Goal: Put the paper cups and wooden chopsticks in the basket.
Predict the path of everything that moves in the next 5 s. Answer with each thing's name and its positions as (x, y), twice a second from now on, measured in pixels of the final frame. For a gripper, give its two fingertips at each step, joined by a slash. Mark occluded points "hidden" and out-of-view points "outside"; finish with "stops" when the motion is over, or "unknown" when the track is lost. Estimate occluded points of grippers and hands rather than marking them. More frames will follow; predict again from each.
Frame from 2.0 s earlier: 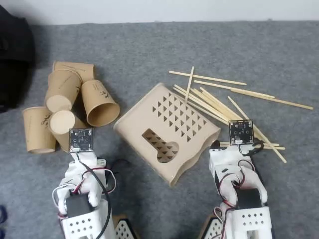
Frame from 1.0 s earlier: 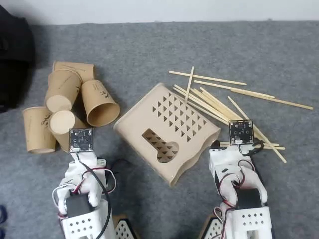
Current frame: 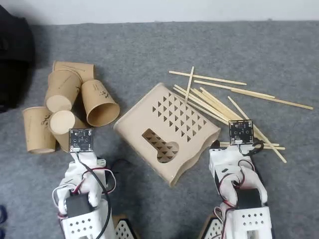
left gripper: (87, 159)/(96, 158) (87, 159)/(96, 158) (89, 159)/(98, 158) (95, 156)/(103, 156) (91, 151)/(100, 150) (85, 143)/(94, 142) (70, 118)/(76, 118) (67, 105)/(76, 103) (86, 103)/(102, 105) (129, 134)/(141, 144) (151, 150)/(161, 161)
right gripper: (216, 141)/(251, 138) (215, 141)/(246, 139) (213, 141)/(241, 140) (214, 145)/(240, 143) (220, 148)/(242, 146) (236, 141)/(252, 141) (252, 122)/(263, 124) (258, 112)/(267, 111) (253, 106)/(265, 104) (241, 113)/(254, 109) (243, 119)/(256, 115)

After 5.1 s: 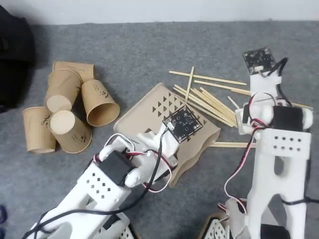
beige plastic basket: (167, 133) (167, 133) (167, 133) (167, 133) (167, 133) (167, 133) (166, 133) (172, 130) (181, 131) (173, 130) (154, 124)
wooden chopstick: (186, 102) (186, 102) (186, 102) (186, 102) (186, 102) (186, 102) (186, 102) (189, 101) (196, 105) (202, 109) (202, 110)
left gripper: (154, 152)/(163, 162) (161, 155)/(171, 165) (168, 157)/(179, 169) (175, 159)/(186, 172) (163, 149)/(183, 166) (164, 152)/(180, 169) (166, 155)/(176, 167) (169, 152)/(176, 161) (168, 142)/(174, 149) (153, 124)/(160, 129) (132, 112)/(142, 117)
right gripper: (244, 119)/(257, 117) (244, 121)/(257, 118) (244, 122)/(257, 119) (243, 123)/(256, 121) (243, 123)/(256, 121) (243, 123)/(256, 121) (243, 123)/(256, 121) (243, 125)/(256, 122) (244, 127)/(257, 125) (255, 128)/(268, 126) (265, 127)/(278, 126)

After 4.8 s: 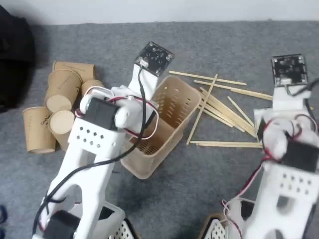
beige plastic basket: (158, 127) (150, 121) (150, 120) (151, 119) (151, 118) (151, 118) (151, 118) (152, 118) (153, 117) (155, 117) (151, 119)
left gripper: (140, 115)/(147, 119) (120, 108)/(135, 114) (101, 115)/(117, 120) (82, 121)/(99, 126) (64, 128)/(81, 131) (85, 138)/(104, 147) (106, 147)/(126, 162) (106, 150)/(125, 165) (103, 150)/(120, 165) (106, 148)/(122, 162) (101, 142)/(117, 154)
right gripper: (265, 127)/(278, 126) (265, 127)/(278, 126) (263, 127)/(276, 126) (261, 127)/(274, 126) (259, 127)/(272, 125) (255, 130)/(267, 127) (250, 132)/(263, 128) stops

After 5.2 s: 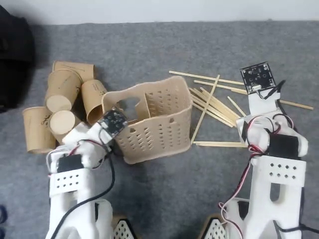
beige plastic basket: (149, 121) (151, 129) stops
wooden chopstick: (205, 110) (197, 108) stops
left gripper: (97, 138)/(114, 150) (86, 130)/(105, 145) (58, 102)/(81, 110) (70, 99)/(95, 103) (72, 99)/(96, 104) (69, 85)/(92, 93) (66, 72)/(88, 81) (68, 69)/(89, 81) (76, 84)/(97, 99) (82, 91)/(99, 106) (85, 90)/(95, 100)

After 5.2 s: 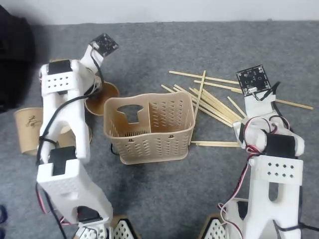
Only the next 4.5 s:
brown paper cup: (100, 95) (97, 77) (96, 60) (102, 63) (114, 78) (127, 93) (126, 103) (127, 111) (129, 115) (131, 119)
left gripper: (86, 90)/(93, 96) (81, 72)/(88, 77) (78, 55)/(85, 60) (81, 57)/(89, 61) (90, 70)/(98, 73) (99, 83)/(107, 85) (99, 97)/(107, 99) (100, 109)/(110, 111) (100, 114)/(124, 121) (101, 119)/(137, 131)
right gripper: (246, 134)/(258, 131) (241, 137)/(253, 133) (237, 140)/(249, 136) (234, 141)/(246, 138) (232, 142)/(244, 139) (230, 143)/(241, 141) (230, 144)/(241, 141) stops

